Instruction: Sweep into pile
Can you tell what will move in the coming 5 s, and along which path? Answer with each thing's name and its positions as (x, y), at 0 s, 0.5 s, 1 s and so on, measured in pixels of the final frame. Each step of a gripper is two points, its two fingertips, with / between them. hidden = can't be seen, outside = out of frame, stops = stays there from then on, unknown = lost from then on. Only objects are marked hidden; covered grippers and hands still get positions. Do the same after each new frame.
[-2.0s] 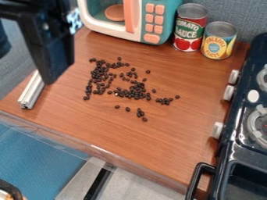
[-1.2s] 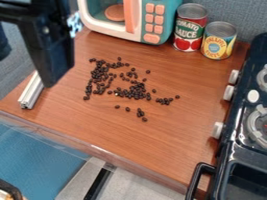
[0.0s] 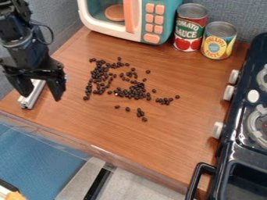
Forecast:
silver aluminum bar: (38, 83) (38, 83) (38, 83) (38, 83) (38, 83) (37, 83) (39, 79) (44, 71) (63, 77) (84, 85) (101, 89)
dark coffee beans: (121, 84) (121, 84) (121, 84) (121, 84) (121, 84) (121, 84) (121, 84) (121, 84) (122, 84) (123, 85) (128, 86)
black robot gripper: (26, 96)/(57, 100) (14, 82)/(45, 85) (14, 87)/(45, 90) (19, 85)/(49, 88) (23, 84)/(50, 87) (24, 89)/(45, 92) (30, 85)/(45, 87) (36, 77)/(51, 79) (55, 82)/(70, 85) (76, 89)/(91, 94) (93, 91)/(108, 96)

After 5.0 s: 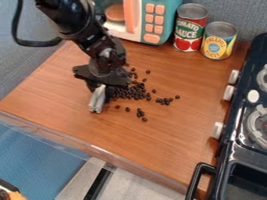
silver aluminum bar: (101, 89) (115, 92) (128, 96) (135, 100) (114, 103) (80, 99) (68, 71) (69, 61) (70, 64) (72, 61) (80, 66)
dark coffee beans: (128, 86) (133, 87) (139, 88) (144, 89) stops
black robot gripper: (93, 91)/(108, 96) (106, 95)/(121, 99) (119, 100)/(134, 103) (125, 104)/(141, 107) (104, 108)/(121, 111) (71, 107)/(88, 109) (61, 81)/(78, 79) (60, 70)/(77, 70) (60, 69)/(76, 72) (63, 64)/(77, 69) (69, 67)/(83, 73)

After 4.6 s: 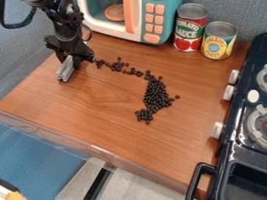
silver aluminum bar: (73, 60) (81, 67) (88, 71) (94, 71) (110, 78) (114, 83) (105, 81) (76, 74) (57, 78) (58, 81) (58, 81)
dark coffee beans: (144, 89) (145, 89) (145, 89) (146, 90) (149, 91) stops
black robot gripper: (63, 63)/(77, 68) (71, 68)/(85, 75) (76, 71)/(90, 78) (82, 72)/(96, 79) (98, 79)/(112, 86) (102, 84)/(116, 92) (93, 83)/(106, 89) (65, 77)/(80, 82) (45, 81)/(61, 86) (43, 81)/(66, 84) (43, 80)/(67, 84)

